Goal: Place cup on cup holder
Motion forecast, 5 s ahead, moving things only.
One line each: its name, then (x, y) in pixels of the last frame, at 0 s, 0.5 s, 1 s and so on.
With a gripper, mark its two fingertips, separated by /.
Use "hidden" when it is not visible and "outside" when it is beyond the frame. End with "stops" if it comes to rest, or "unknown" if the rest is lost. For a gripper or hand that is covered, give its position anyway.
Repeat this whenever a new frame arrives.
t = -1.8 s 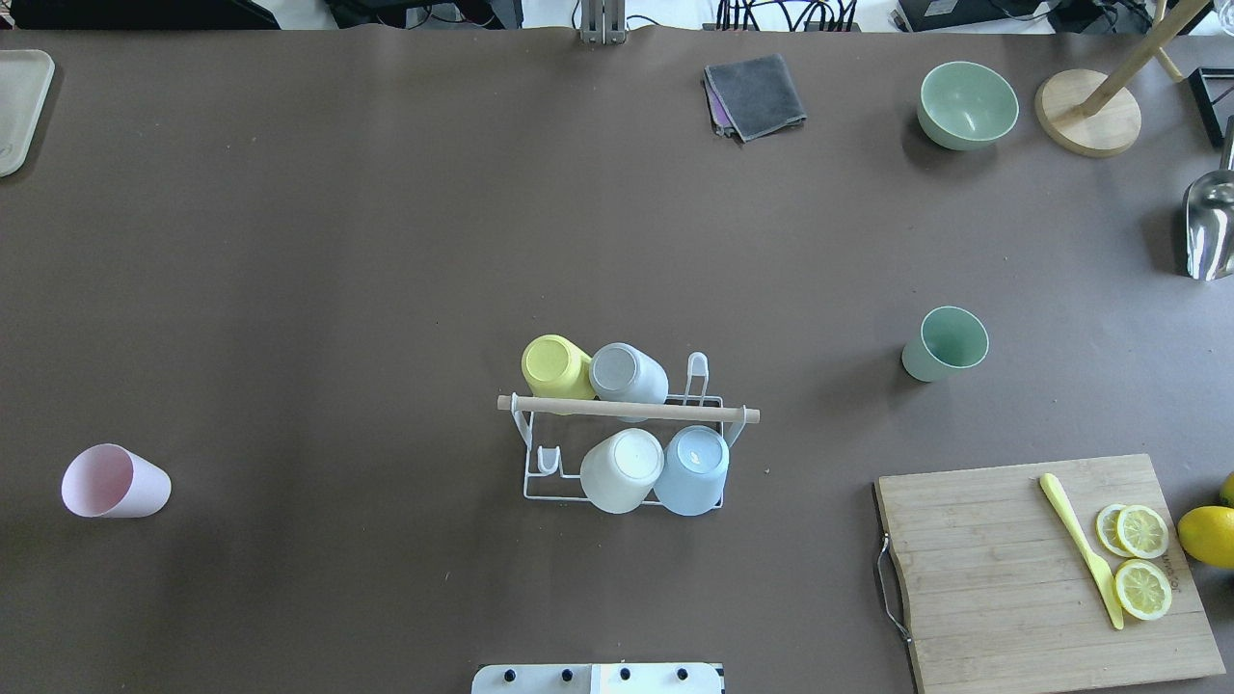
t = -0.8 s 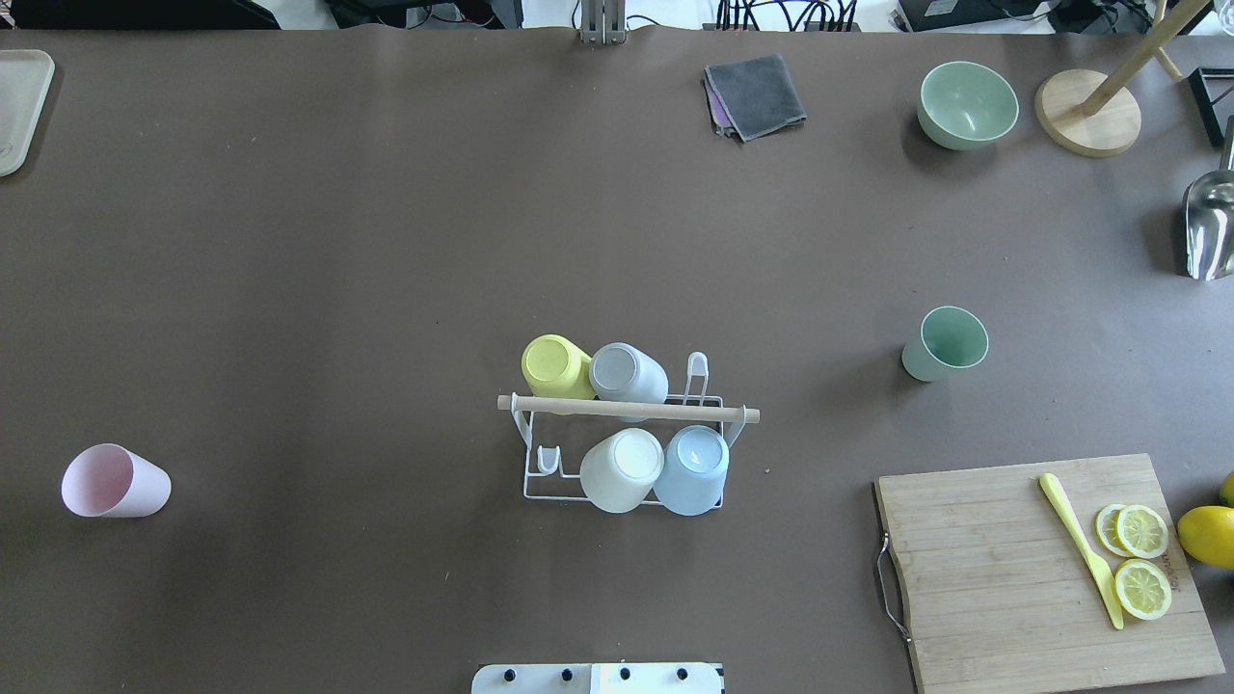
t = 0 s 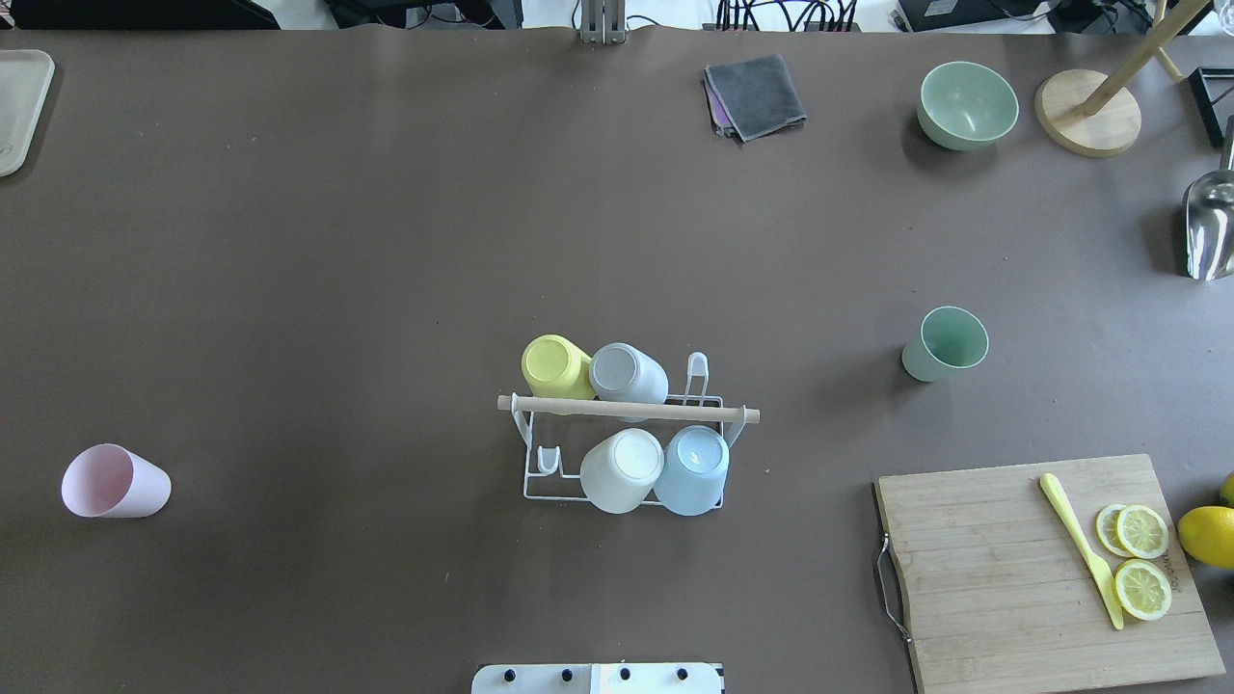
robot's left gripper: outside outside outside outside/(42, 364) (59, 369)/(76, 450) (92, 407)/(95, 488) (118, 418)/(114, 497) (144, 422)/(138, 499) (147, 435)/(140, 511) (133, 437)/(126, 512) (117, 442)/(111, 517)

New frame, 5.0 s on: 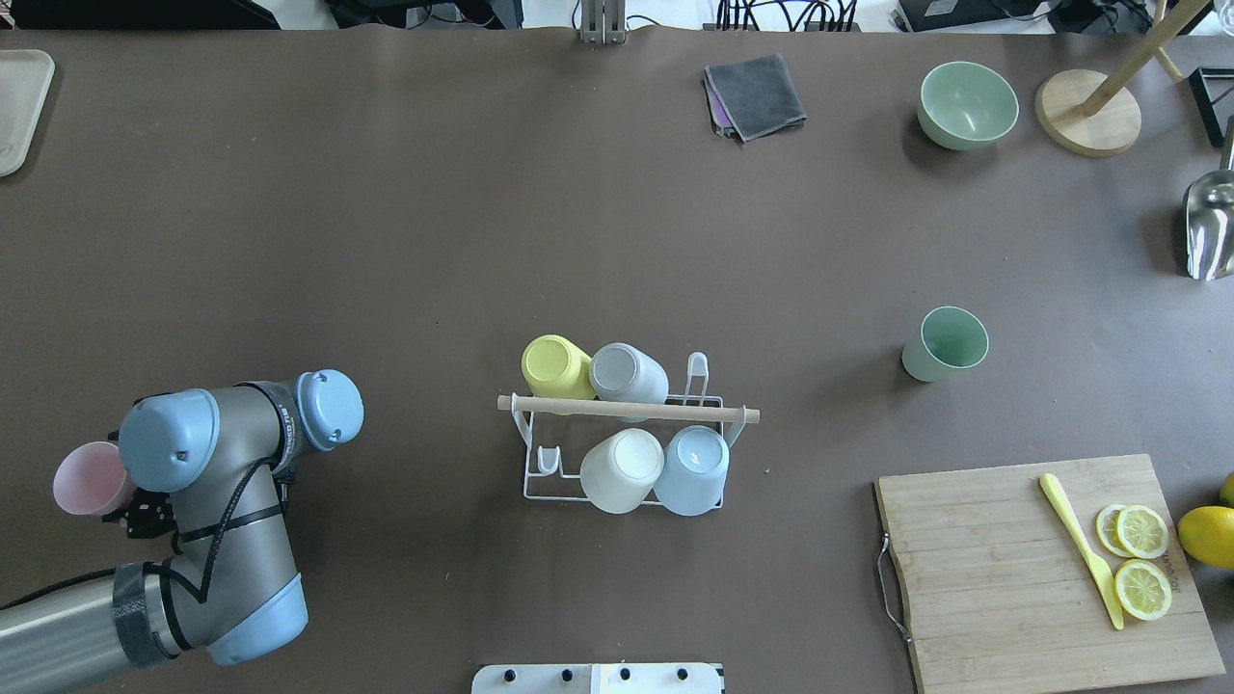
pink cup: (106, 480) (101, 482) (94, 483) (91, 485) (91, 484) (92, 481) (92, 478) (100, 441) (115, 364) (131, 287) (135, 244)
robot's left gripper: (116, 442)/(110, 517) (103, 446)/(97, 521) (90, 450)/(85, 524) (88, 451)/(82, 524) (88, 452)/(84, 524) (90, 453)/(87, 523) (93, 458)/(91, 515) (95, 433)/(95, 492) (77, 348)/(85, 408) (101, 264)/(118, 324) (107, 206)/(130, 269)
robot's right gripper: outside outside (1057, 222)/(1123, 198) (943, 252)/(1010, 220) (925, 296)/(987, 254) (898, 279)/(951, 236) (886, 284)/(932, 236) (911, 302)/(948, 254) (912, 329)/(947, 280) (912, 350)/(947, 302) (919, 371)/(954, 323)

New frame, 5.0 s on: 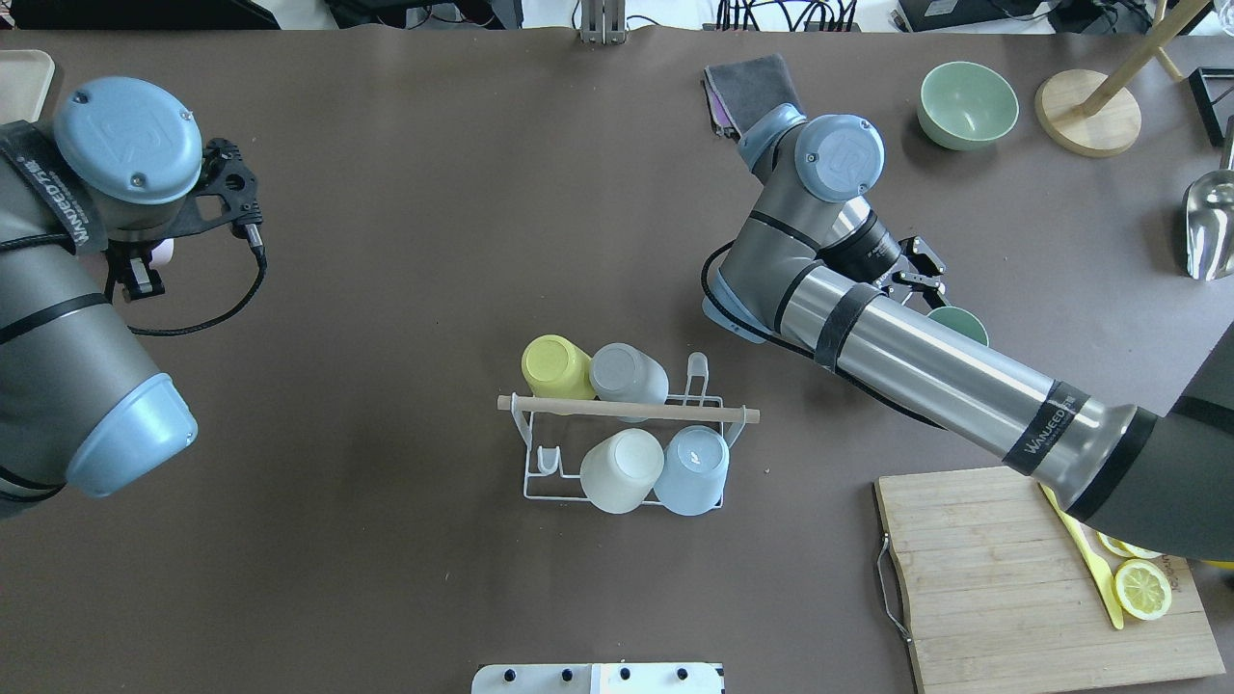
pink cup: (135, 241) (189, 199) (249, 158) (347, 223) (439, 362) (469, 421) (534, 480) (540, 479) (544, 473) (551, 466) (558, 462)
mint green cup: (945, 343) (945, 345) (945, 347) (945, 351) (953, 351) (970, 348) (968, 328) hidden (881, 268) (843, 227) (816, 204)
robot's left gripper: (109, 203)/(133, 266) (158, 174)/(191, 234) (229, 130)/(265, 191) (338, 169)/(368, 234) (460, 308)/(482, 381) (523, 399)/(539, 481) (571, 433)/(582, 513) (576, 436)/(587, 512) (578, 429)/(589, 503) (584, 421)/(596, 494) (587, 416)/(600, 488)
robot's right gripper: (920, 373)/(955, 325) (925, 382)/(960, 334) (930, 386)/(965, 338) (937, 389)/(971, 341) (950, 384)/(974, 345) (979, 380)/(997, 335) (966, 364)/(981, 315) (938, 343)/(953, 296) (896, 297)/(909, 253) (837, 251)/(855, 209) (799, 218)/(816, 175)

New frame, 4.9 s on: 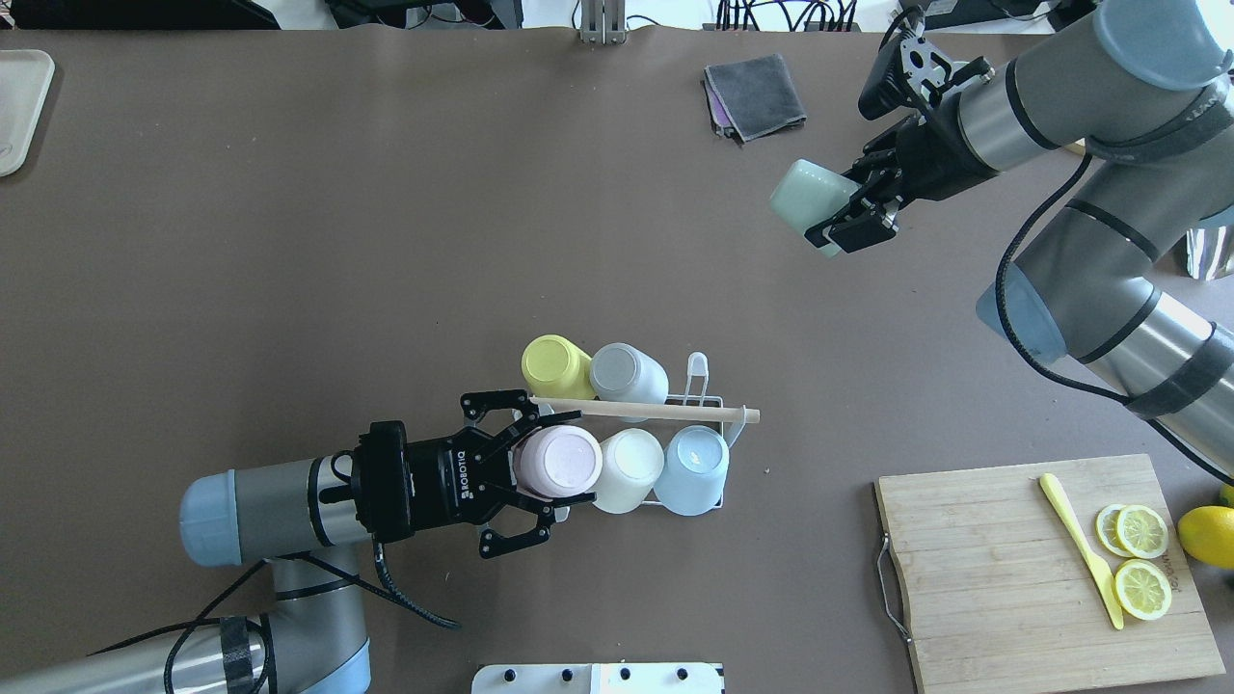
mint green cup: (816, 204) (819, 203) (822, 201) (791, 200) (700, 264) (689, 312) (688, 328) (688, 336) (695, 338) (701, 339) (703, 366)
robot's left gripper: (588, 417)/(601, 489) (588, 415)/(601, 485) (591, 414)/(604, 484) (588, 411)/(602, 488) (582, 405)/(599, 497) (583, 399)/(600, 492) (575, 353)/(596, 450) (514, 314)/(533, 406) (400, 279)/(427, 356) (285, 287)/(320, 352) (159, 262)/(209, 322)
robot's right gripper: (803, 223)/(822, 180) (795, 217)/(812, 174) (818, 229)/(831, 184) (757, 229)/(773, 181) (677, 292)/(695, 240) (672, 336)/(690, 282) (667, 359)/(685, 306) (671, 366)/(689, 313) (675, 367)/(693, 315) (685, 368)/(703, 316) (701, 377)/(724, 306)

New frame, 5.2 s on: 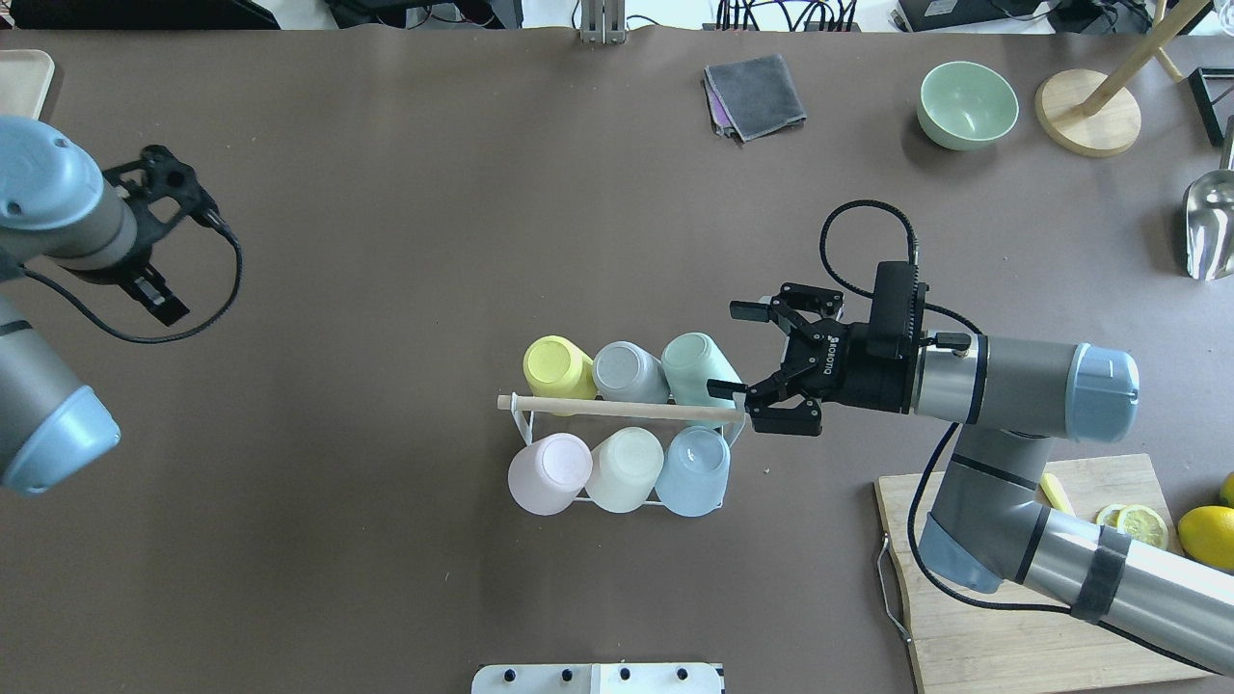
robot's left gripper: (83, 238)/(144, 296) outside outside outside outside outside outside outside outside outside outside
robot's right gripper: (714, 379)/(737, 307) (853, 386)/(865, 311) (1021, 362)/(1036, 304) (1129, 320)/(1170, 291) outside outside outside outside stops

